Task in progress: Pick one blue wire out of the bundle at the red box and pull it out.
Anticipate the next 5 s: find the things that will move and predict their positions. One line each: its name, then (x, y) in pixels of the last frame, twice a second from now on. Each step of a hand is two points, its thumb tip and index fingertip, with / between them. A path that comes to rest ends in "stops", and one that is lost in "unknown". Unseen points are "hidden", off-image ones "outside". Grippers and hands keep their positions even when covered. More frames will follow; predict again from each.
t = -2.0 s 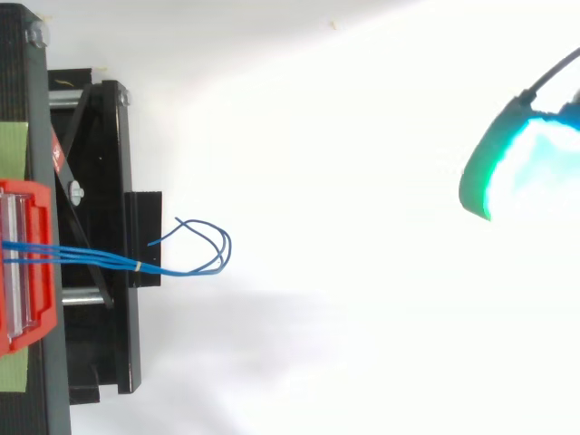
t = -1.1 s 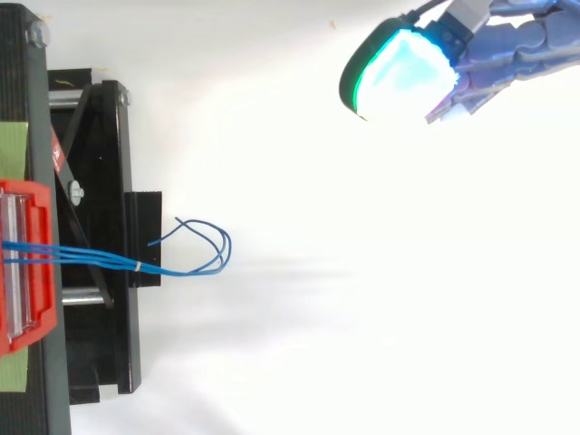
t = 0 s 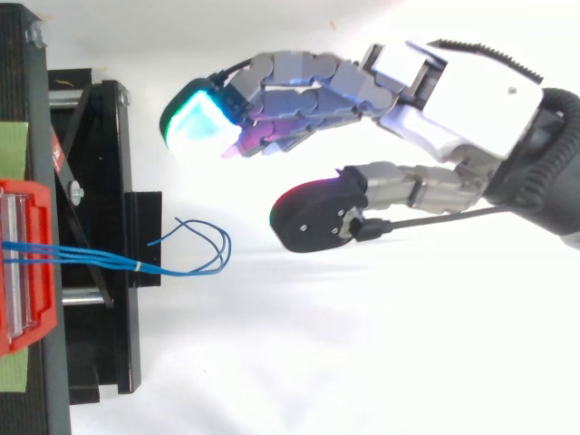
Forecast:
bundle of blue wires: (127, 259) (127, 259) (126, 262) (122, 268) (120, 269) (120, 272) (122, 278) (120, 288) (120, 292) (118, 297) (119, 296)
robot hand with glowing fingertips: (265, 205)/(179, 158) (212, 253)/(146, 212) (202, 296)/(144, 254) (183, 309)/(129, 264) (167, 309)/(121, 268) (156, 311)/(119, 274) (145, 321)/(114, 284) (128, 328)/(105, 299) (121, 324)/(106, 310) (135, 314)/(123, 304) (138, 306)/(134, 302)

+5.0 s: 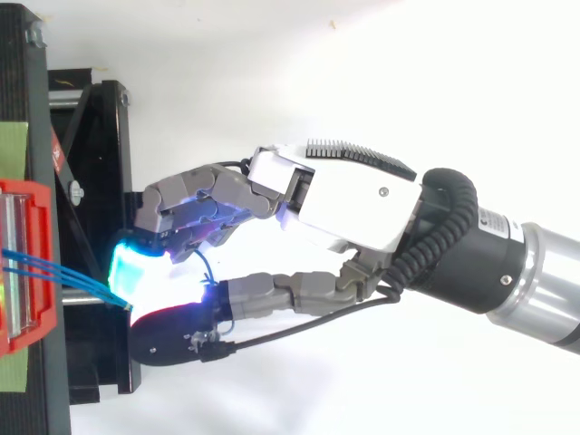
bundle of blue wires: (119, 296) (118, 296) (117, 297) (116, 299) (114, 301) (115, 299) (115, 300) (114, 302) (113, 305) (114, 304) (117, 309)
robot hand with glowing fingertips: (138, 306)/(134, 302) (129, 316)/(124, 308) (125, 319)/(119, 310) (123, 321)/(115, 312) (121, 322)/(111, 314) (121, 318)/(113, 307) (120, 319)/(113, 302) (117, 324)/(112, 302) (115, 328)/(111, 302) (115, 326)/(111, 303) (115, 332)/(109, 315)

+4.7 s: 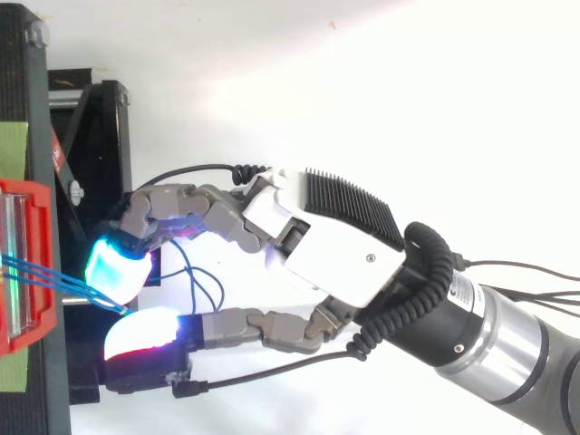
bundle of blue wires: (114, 304) (119, 313) (124, 322) (137, 309) (152, 302) (151, 295) (149, 289) (148, 291) stops
robot hand with glowing fingertips: (116, 324)/(111, 304) (114, 337)/(107, 322) (112, 350)/(104, 341) (152, 337)/(148, 329) (173, 336)/(174, 328) (170, 323)/(174, 319) (167, 310)/(174, 309) (171, 316)/(173, 312) (169, 320)/(172, 313) (167, 314)/(170, 309) (178, 325)/(168, 311)

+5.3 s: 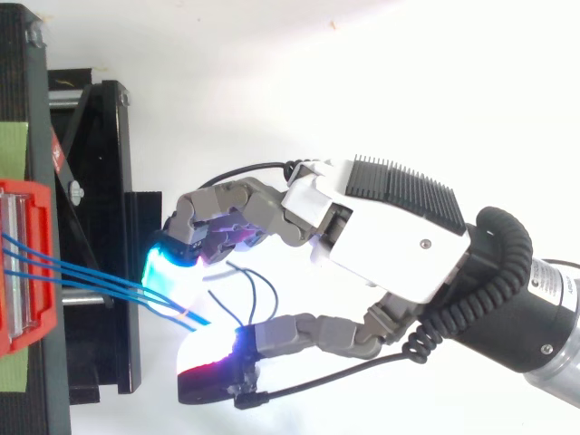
bundle of blue wires: (147, 296) (145, 294) (146, 291) (144, 294) (142, 295) (142, 295) (141, 295) (141, 297) (141, 299) (137, 297) (134, 296)
robot hand with glowing fingertips: (188, 339)/(166, 313) (164, 324)/(166, 312) (162, 309)/(166, 308) (168, 317)/(165, 313) (166, 318)/(164, 314) (162, 317)/(162, 314) (158, 316)/(161, 314) (160, 319)/(161, 315) (163, 323)/(162, 317) (162, 327)/(162, 319) (160, 330)/(161, 322)

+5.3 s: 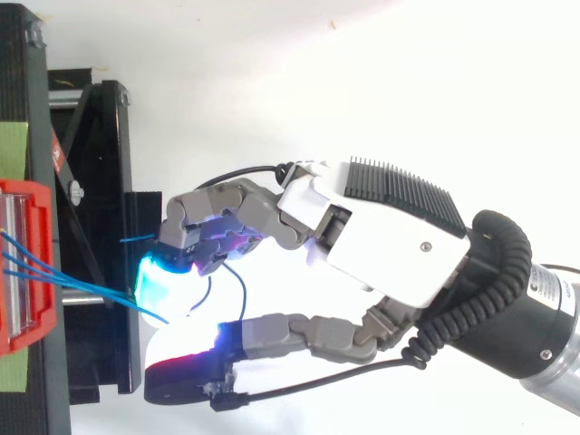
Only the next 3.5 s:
bundle of blue wires: (131, 295) (136, 290) (140, 285) (143, 281) stops
robot hand with glowing fingertips: (159, 332)/(161, 324) (172, 330)/(176, 323) (184, 328)/(190, 322) (194, 327)/(202, 321) stops

